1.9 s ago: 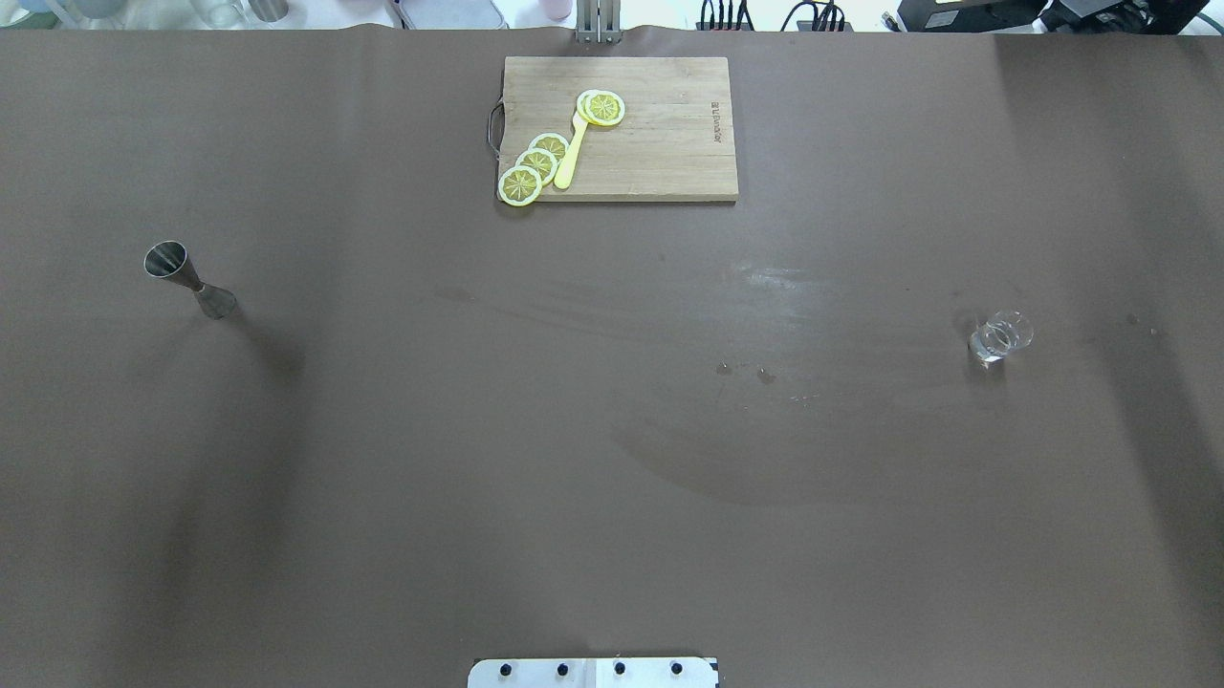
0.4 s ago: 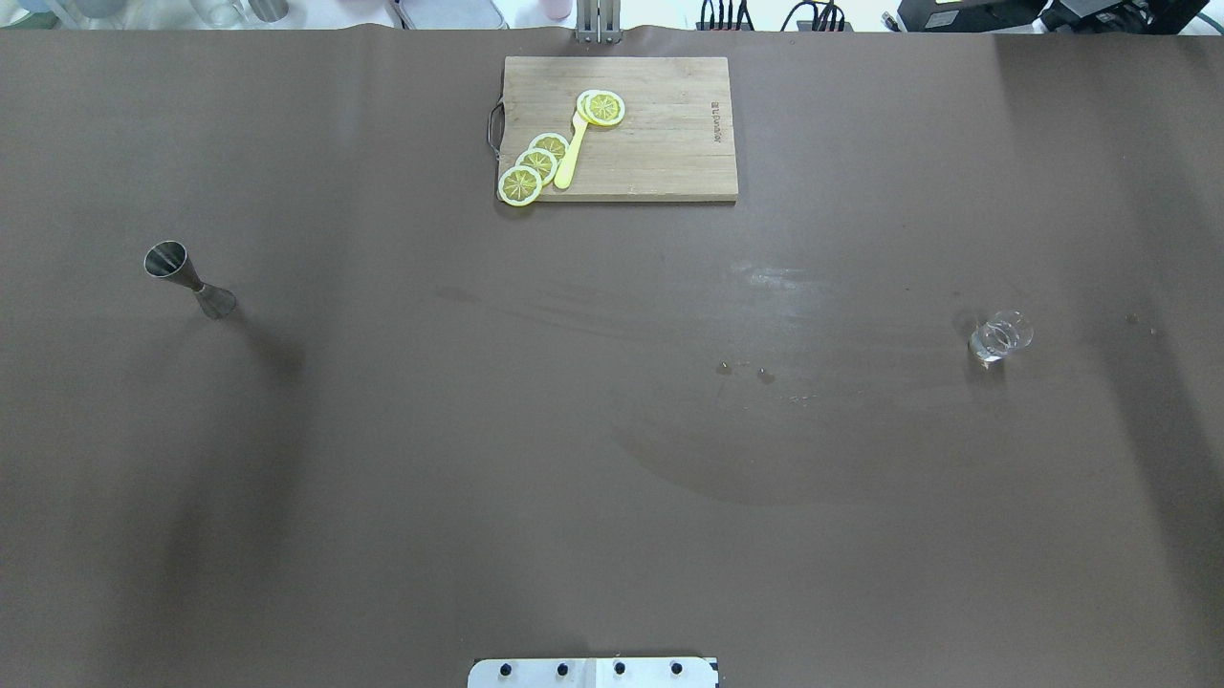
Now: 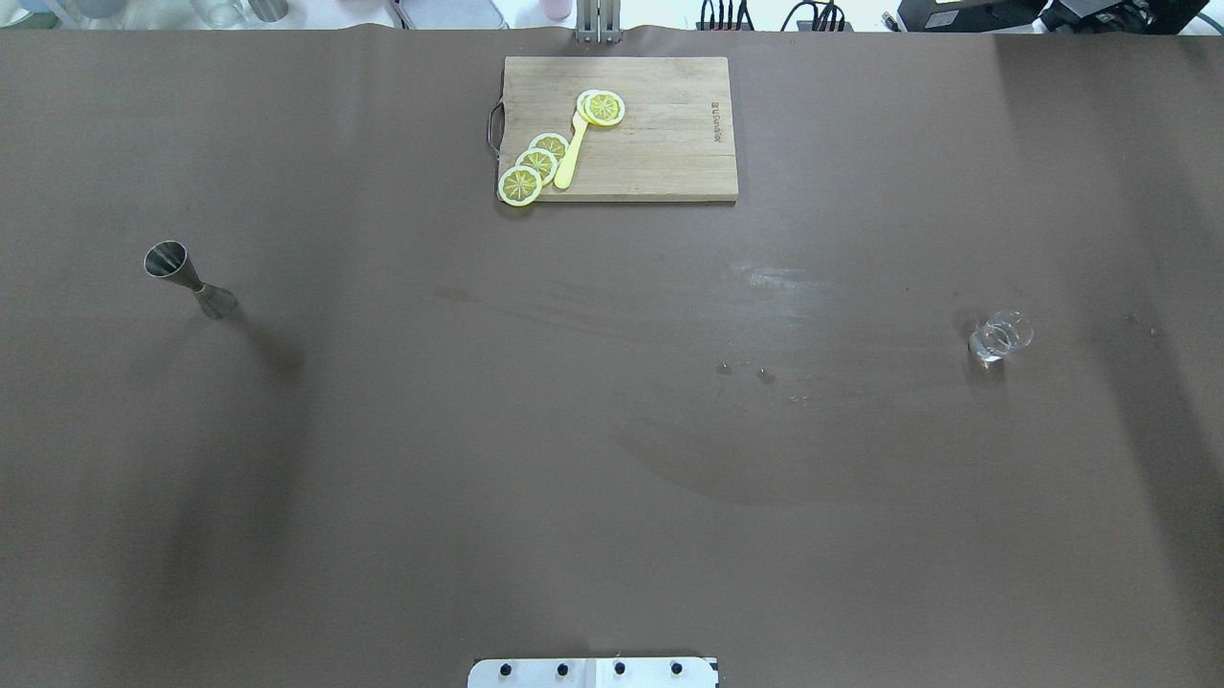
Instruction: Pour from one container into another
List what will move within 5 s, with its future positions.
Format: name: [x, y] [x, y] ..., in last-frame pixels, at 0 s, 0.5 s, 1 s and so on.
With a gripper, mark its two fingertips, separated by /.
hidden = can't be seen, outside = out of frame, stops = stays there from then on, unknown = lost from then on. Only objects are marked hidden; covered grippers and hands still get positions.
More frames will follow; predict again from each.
robot's left gripper: outside outside outside outside outside outside/[37, 4] outside [48, 54]/[140, 68] [46, 126]/[137, 139] [37, 192]/[128, 202] [42, 239]/[132, 244]

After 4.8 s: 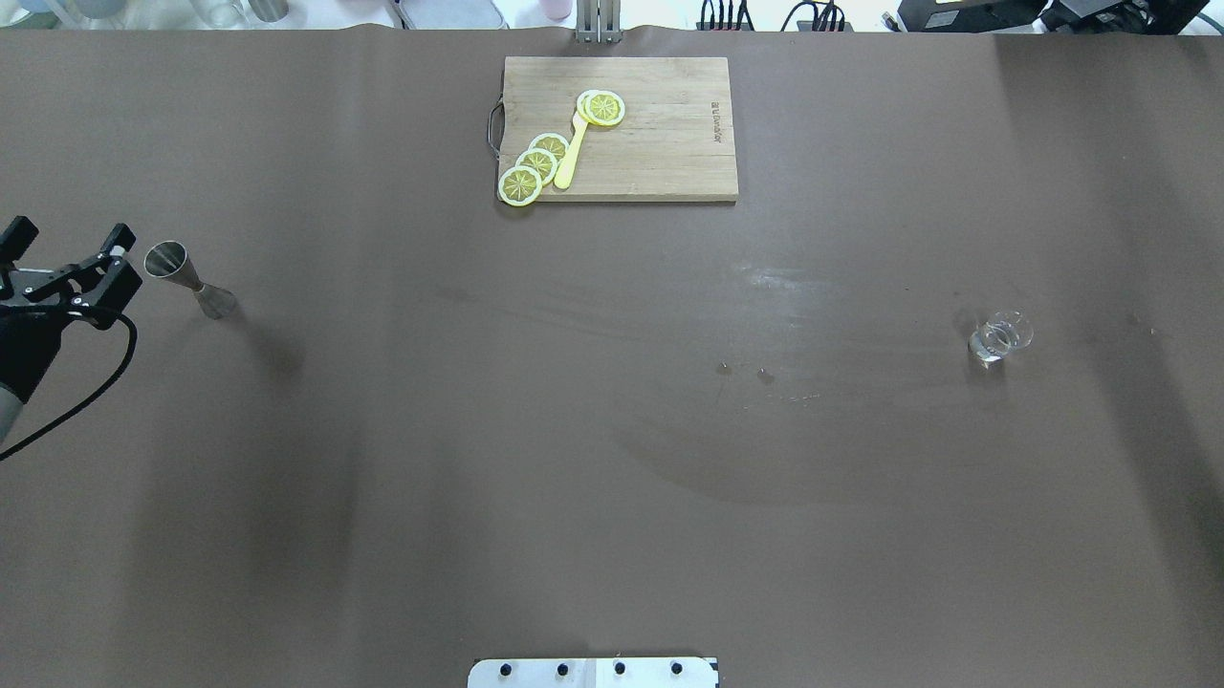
robot's left gripper: [37, 220]/[128, 228] [42, 270]/[131, 269] [32, 284]/[120, 274] [43, 294]/[130, 279] [83, 302]/[168, 288] [113, 298]/[195, 282] [133, 295]/[210, 276] [145, 296]/[219, 275] [156, 290]/[227, 268] [157, 280]/[227, 257] [162, 281]/[231, 258]
robot's right gripper: outside outside [1202, 305]/outside [1159, 312]/[1171, 248] [1156, 328]/[1162, 264] [1156, 340]/[1159, 275] [1123, 334]/[1132, 273] [1070, 349]/[1086, 293] [1031, 372]/[1046, 316] [1025, 371]/[1040, 314] [1013, 363]/[1028, 305]

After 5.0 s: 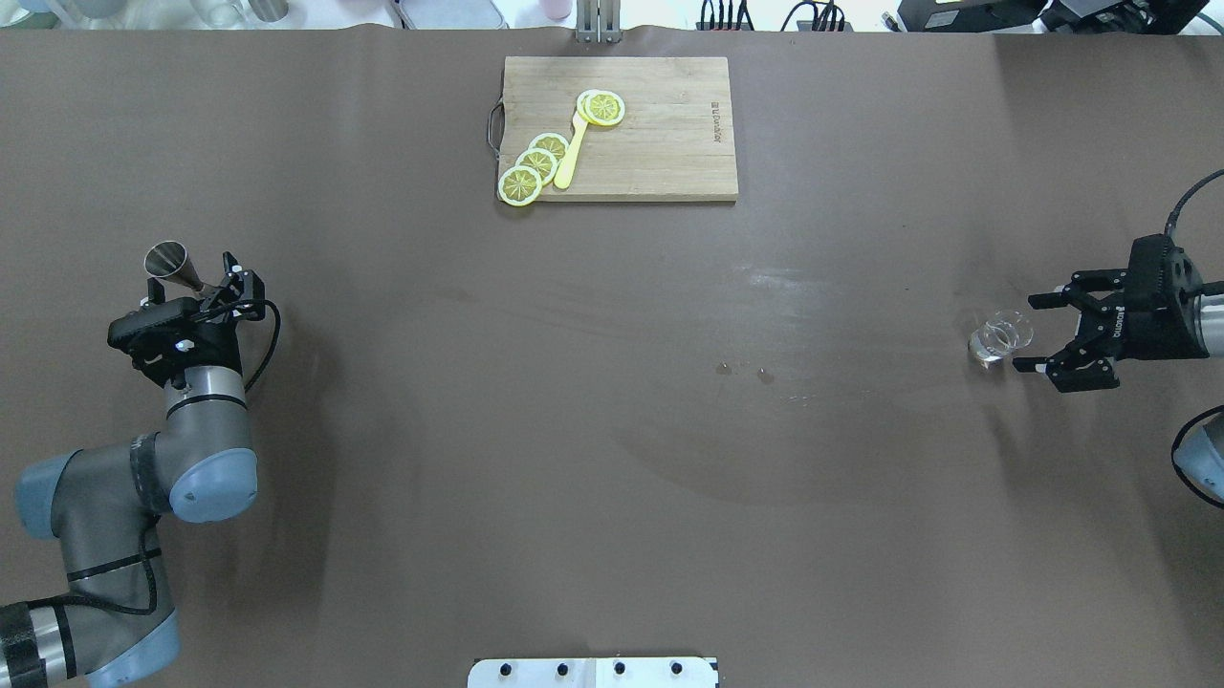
steel jigger: [189, 279] [189, 279] [192, 278] [195, 275] [197, 265] [219, 250] [274, 235] [333, 217] [396, 200] [460, 188] [521, 200]
small clear glass cup: [1000, 338] [1000, 338] [1000, 338] [1000, 338] [1000, 338] [1000, 340] [998, 344] [993, 346] [975, 324] [951, 296] [910, 258]
robot's left gripper: [162, 281]/[231, 258] [173, 281]/[229, 262] [191, 275]/[216, 266] [197, 271]/[215, 265] [203, 260]/[219, 254] [220, 247]/[237, 242] [278, 241]/[295, 238] [328, 222]/[346, 223] [387, 209]/[405, 214] [444, 195]/[460, 205] [508, 211]/[520, 223]
robot's right gripper: [1014, 363]/[1029, 305] [1017, 375]/[1029, 317] [1001, 368]/[1016, 310] [987, 368]/[1003, 312] [981, 370]/[997, 315] [979, 369]/[994, 321] [976, 359]/[985, 330] [973, 359]/[982, 329] [967, 351]/[974, 320] [929, 316]/[937, 285] [883, 286]/[893, 254]

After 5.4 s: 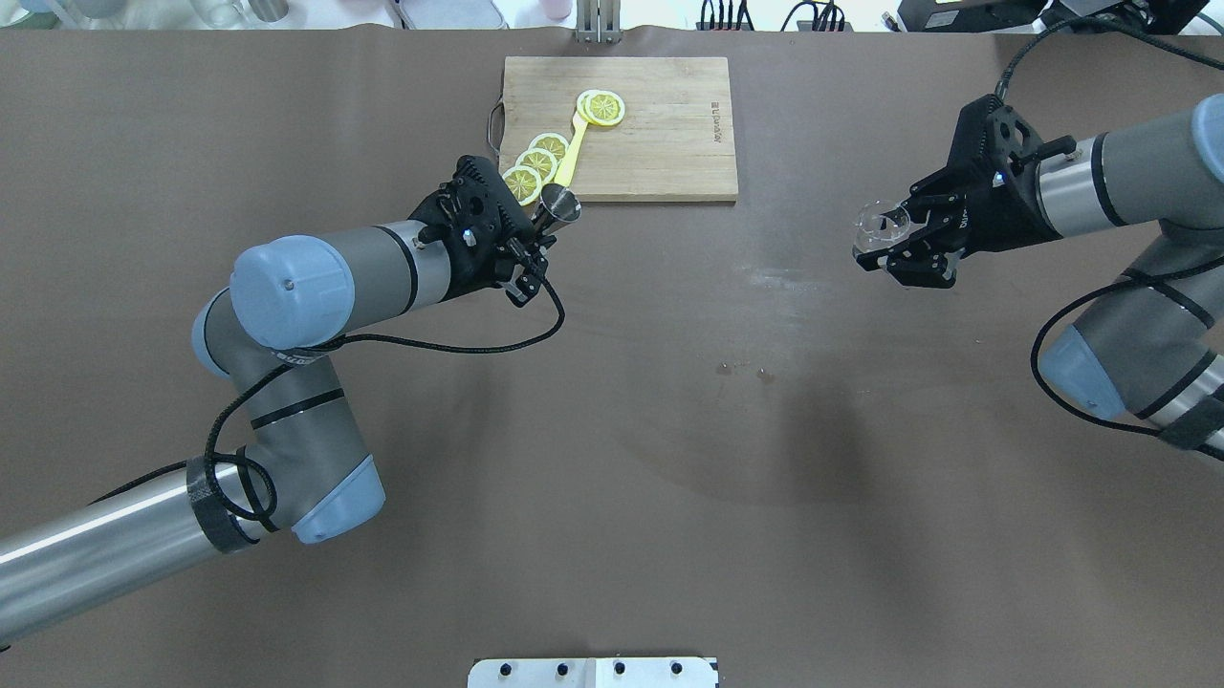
steel jigger: [562, 220] [587, 241] [612, 265] [637, 264] [654, 274] [672, 298] [690, 322] stops
small clear glass cup: [882, 231] [867, 244] [844, 254] [800, 259] [778, 273] [759, 285] [741, 298] [734, 307] [732, 314] [731, 322] [732, 333]
robot's left gripper: [543, 227]/[553, 242] [568, 251]/[575, 267] [599, 275]/[603, 291] [632, 268]/[636, 284] [656, 283]/[659, 299] [679, 317]/[682, 333] [695, 337]/[698, 354] stops
robot's right gripper: [859, 264]/[869, 230] [850, 276]/[858, 241] [826, 288]/[834, 252] [785, 298]/[794, 262] [765, 311]/[775, 273] [747, 316]/[754, 276] [740, 329]/[749, 289] [743, 349]/[752, 310] [740, 354]/[749, 315] [740, 364]/[749, 324] [742, 375]/[749, 334]

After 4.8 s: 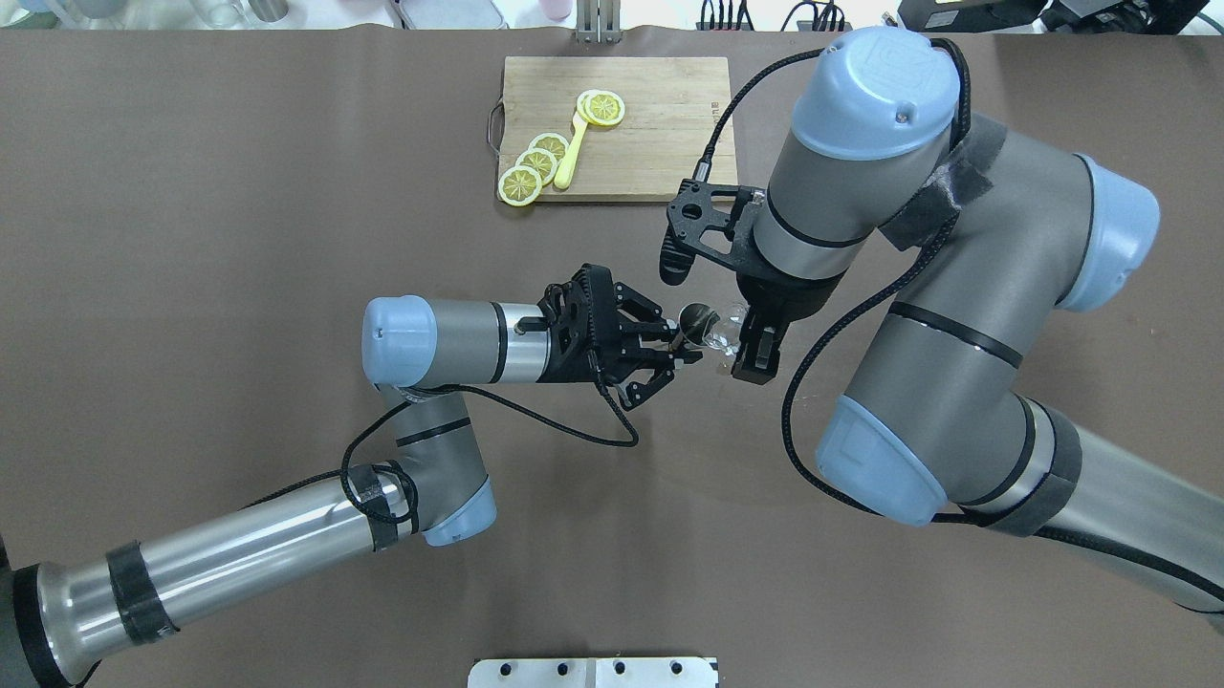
steel jigger: [694, 331] [694, 331] [692, 331] [689, 331] [688, 331] [688, 331] [688, 331] [688, 332] [688, 333] [670, 334] [616, 322]
small clear glass cup: [731, 331] [736, 339] [742, 344] [740, 338] [736, 333] [735, 330] [740, 320] [746, 310] [752, 300] [818, 298] [904, 298]
robot's left gripper: [699, 340]/[702, 357] [699, 340]/[702, 357] [698, 339]/[701, 356] [696, 340]/[699, 357] [697, 341]/[700, 358] [697, 341]/[700, 358] [697, 341]/[700, 358] [697, 341]/[700, 358] [696, 340]/[699, 357] [680, 342]/[683, 360] [632, 328]/[635, 345]
robot's right gripper: [741, 373]/[749, 332] [744, 378]/[751, 337] [747, 372]/[754, 331] [744, 363]/[753, 322] [737, 353]/[745, 312] [741, 354]/[749, 312] [744, 350]/[751, 308] [727, 342]/[733, 301] [757, 345]/[763, 301] [822, 344]/[827, 300] [894, 339]/[901, 297]

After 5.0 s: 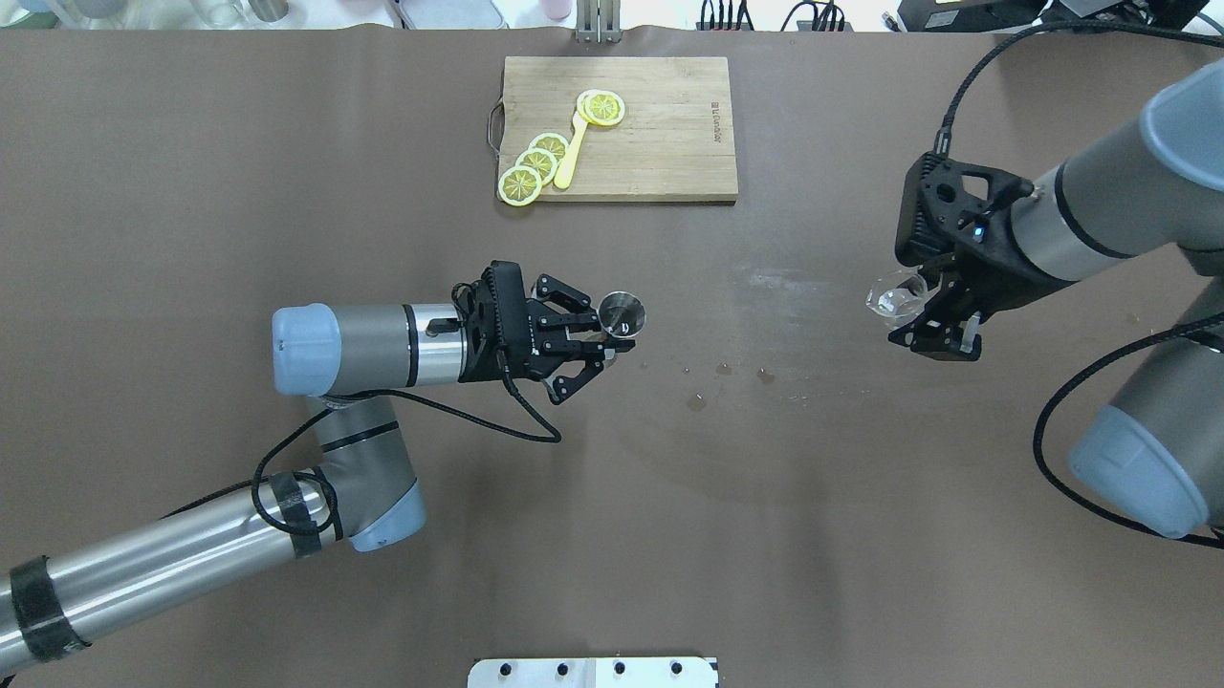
steel jigger: [620, 323] [557, 299] [467, 275] [383, 246] [321, 230] [275, 241] [234, 254] [243, 260] stops
small clear glass cup: [899, 298] [994, 296] [1062, 309] [1114, 333] [1129, 347] [1109, 332] [1081, 319] [1046, 329] [1040, 332] stops
robot's left gripper: [635, 329]/[639, 346] [577, 303]/[582, 320] [493, 275]/[502, 291] [394, 249]/[407, 261] [330, 220]/[347, 227] [275, 227]/[293, 231] [244, 249]/[262, 252] stops
robot's right gripper: [890, 340]/[897, 298] [973, 326]/[984, 288] [1042, 329]/[1053, 293] [1093, 356]/[1104, 322] [1124, 381]/[1135, 348] [1111, 362]/[1124, 331] [1057, 333]/[1070, 304] [1024, 339]/[1036, 310] [1018, 343]/[1031, 314] [1011, 342]/[1023, 313] [1011, 352]/[1031, 306]

